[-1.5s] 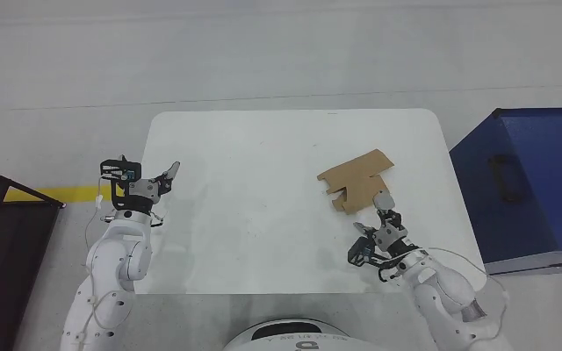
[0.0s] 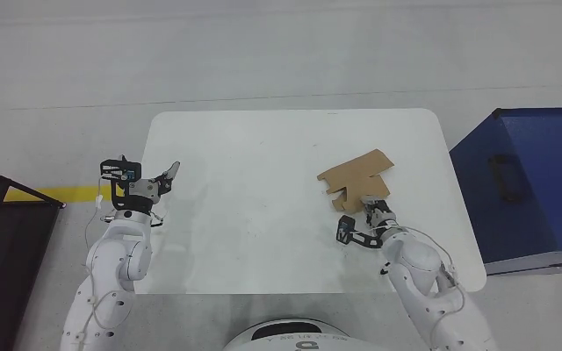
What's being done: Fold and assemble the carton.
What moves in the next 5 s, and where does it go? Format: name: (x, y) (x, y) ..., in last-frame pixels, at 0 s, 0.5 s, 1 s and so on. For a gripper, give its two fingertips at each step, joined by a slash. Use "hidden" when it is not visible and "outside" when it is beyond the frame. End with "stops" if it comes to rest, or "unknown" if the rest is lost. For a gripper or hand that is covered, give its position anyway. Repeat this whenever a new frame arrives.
brown cardboard carton: (357, 180) (369, 148) (381, 116) (387, 102) (387, 102) (387, 102) (352, 92) (307, 79) (269, 70) (257, 72) (280, 71)
robot's right gripper: (365, 209)/(369, 193) (366, 182)/(366, 181) (388, 140)/(389, 139) (388, 135)/(388, 135) (388, 135)/(388, 135) (388, 135)/(388, 135) (394, 128)/(394, 128) (326, 113)/(326, 113) (285, 103)/(285, 103) (284, 106)/(283, 106) (303, 98)/(304, 98)

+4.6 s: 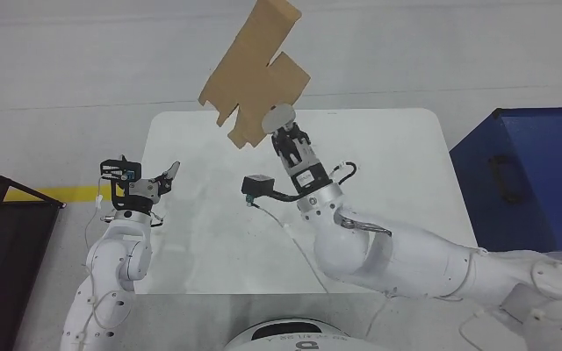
brown cardboard carton: (255, 73) (288, 70) (335, 97) (316, 89) (286, 77) (255, 66) (239, 59) (242, 58) (267, 68) (267, 76) (264, 83)
robot's left gripper: (123, 157)/(182, 164) (123, 157)/(182, 164) (123, 157)/(182, 164) (123, 157)/(182, 164) (123, 157)/(182, 164) (123, 157)/(182, 164) (123, 157)/(182, 164) (126, 157)/(183, 165) (220, 176)/(236, 190) (234, 184)/(240, 197) (238, 155)/(201, 147)
robot's right gripper: (274, 108)/(274, 108) (323, 97)/(324, 97) (349, 130)/(350, 129) (330, 123)/(331, 122) (300, 107)/(300, 106) (274, 99)/(274, 99) (273, 97)/(273, 97) (273, 97)/(273, 96) (294, 110)/(294, 110) stops

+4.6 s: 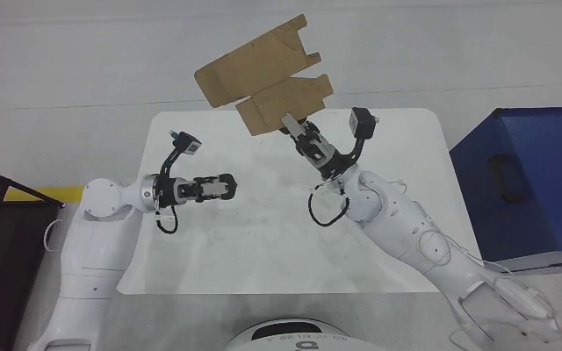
brown cardboard carton: (266, 77) (264, 84) (261, 91) (258, 97) (254, 101) (249, 106) (251, 139) (257, 164) (258, 167) (260, 170) (264, 173)
robot's left gripper: (237, 185)/(225, 189) (245, 149)/(220, 148) (255, 142)/(244, 150) (249, 131)/(242, 136) (249, 127)/(249, 127) (244, 130)/(244, 130) (244, 157)/(244, 157) (251, 184)/(251, 184) (251, 189)/(251, 189) stops
robot's right gripper: (284, 114)/(284, 114) (294, 114)/(294, 114) (287, 119)/(287, 119) (273, 128)/(273, 128) (268, 131)/(268, 130) (273, 139)/(272, 128) (329, 141)/(311, 123) (315, 140)/(305, 133) (315, 141)/(305, 135) (316, 142)/(306, 135) (314, 143)/(304, 139)

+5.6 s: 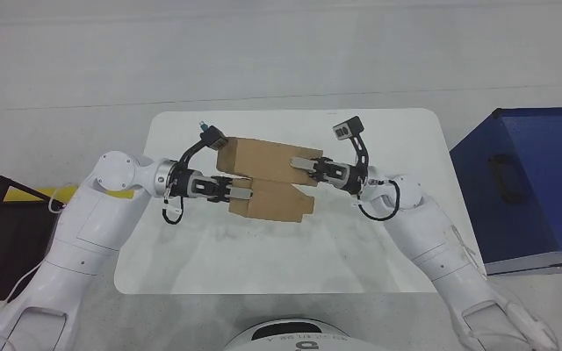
brown cardboard carton: (268, 176) (287, 130) (278, 113) (266, 115) (256, 151) (252, 173) (262, 190) (268, 200) (266, 185) (272, 156) (277, 154)
robot's left gripper: (255, 195)/(255, 195) (243, 177)/(234, 173) (252, 152)/(229, 150) (257, 126)/(251, 121) (248, 144)/(247, 144) (245, 177)/(245, 177) (259, 198)/(259, 198) (262, 208)/(262, 208) (253, 191)/(252, 196) (247, 167)/(253, 184) (260, 175)/(277, 196)
robot's right gripper: (292, 160)/(286, 161) (310, 138)/(309, 138) (300, 118)/(300, 117) (289, 118)/(289, 118) (308, 132)/(299, 129) (327, 132)/(317, 137) (301, 168)/(288, 173) (291, 158)/(286, 161) (289, 148)/(289, 148) (299, 122)/(299, 122) (299, 117)/(299, 117)

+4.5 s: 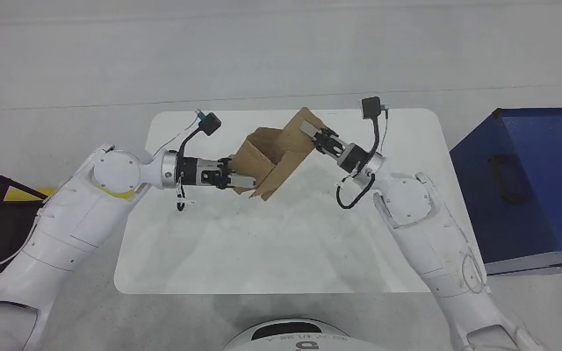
brown cardboard carton: (272, 156) (277, 154) (282, 153) (294, 147) (311, 139) (325, 109) (316, 109) (306, 117) (298, 122) (290, 126) (277, 133)
robot's left gripper: (247, 167)/(253, 184) (260, 175)/(277, 196) (255, 173)/(264, 191) (204, 158)/(199, 165) (215, 175)/(205, 166) (234, 156)/(234, 149) (247, 156)/(238, 149) (263, 150)/(261, 143) (283, 142)/(283, 139) (285, 137)/(285, 133) (271, 142)/(271, 142)
robot's right gripper: (299, 122)/(299, 122) (299, 117)/(299, 117) (303, 120)/(303, 120) (338, 109)/(338, 110) (350, 105)/(350, 105) (367, 86)/(366, 87) (342, 101)/(342, 101) (335, 107)/(334, 107) (331, 109)/(331, 109) (324, 113)/(324, 113) (310, 133)/(306, 136)

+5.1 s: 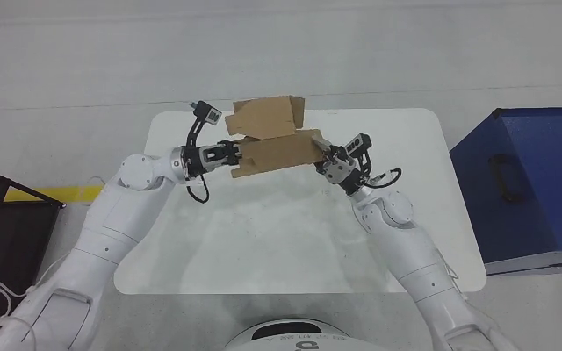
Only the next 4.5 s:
brown cardboard carton: (273, 135) (277, 144) (280, 148) (281, 150) (281, 152) (285, 158) (290, 165) (296, 171) (307, 175) (310, 150)
robot's left gripper: (263, 145)/(263, 145) (263, 153)/(262, 153) (266, 146)/(266, 146) (270, 153)/(270, 153) (268, 150)/(268, 150) (271, 156)/(271, 156) (271, 158)/(271, 158) (277, 165)/(277, 165) (278, 168)/(278, 168) (272, 176)/(270, 177)
robot's right gripper: (315, 132)/(303, 145) (402, 112)/(352, 135) (361, 126)/(328, 149) (332, 139)/(311, 159) (345, 134)/(322, 153) (333, 145)/(315, 158) (327, 157)/(308, 167) (322, 162)/(305, 170) (310, 161)/(310, 161) (319, 128)/(319, 128)

